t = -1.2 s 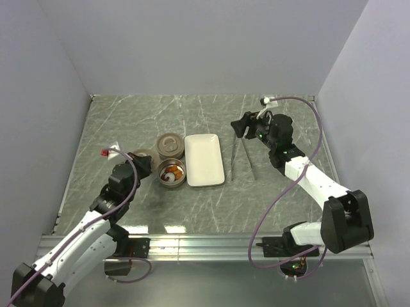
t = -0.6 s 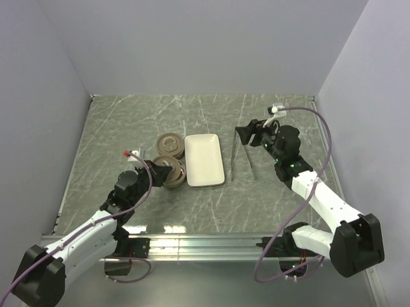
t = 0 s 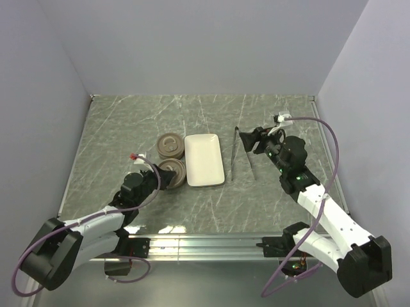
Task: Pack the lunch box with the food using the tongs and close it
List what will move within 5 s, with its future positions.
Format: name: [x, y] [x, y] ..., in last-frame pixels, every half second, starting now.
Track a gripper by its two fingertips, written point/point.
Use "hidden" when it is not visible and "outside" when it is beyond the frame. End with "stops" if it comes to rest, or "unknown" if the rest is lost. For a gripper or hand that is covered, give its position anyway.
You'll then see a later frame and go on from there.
robot's left gripper: [174, 171]/[175, 171] [174, 170]/[174, 170] [176, 169]/[176, 169] [175, 168]/[176, 168] [175, 166]/[175, 166] [174, 168]/[174, 168] [174, 169]/[174, 169] [175, 169]/[175, 169] [168, 166]/[178, 167] [148, 161]/[161, 158] [127, 144]/[146, 137]
robot's right gripper: [240, 133]/[253, 130] [243, 135]/[256, 133] [243, 137]/[256, 134] [243, 137]/[257, 135] [244, 137]/[257, 134] [244, 137]/[257, 134] [243, 138]/[257, 135] [244, 138]/[257, 135] [244, 138]/[257, 136] [246, 140]/[259, 138] [252, 140]/[265, 139]

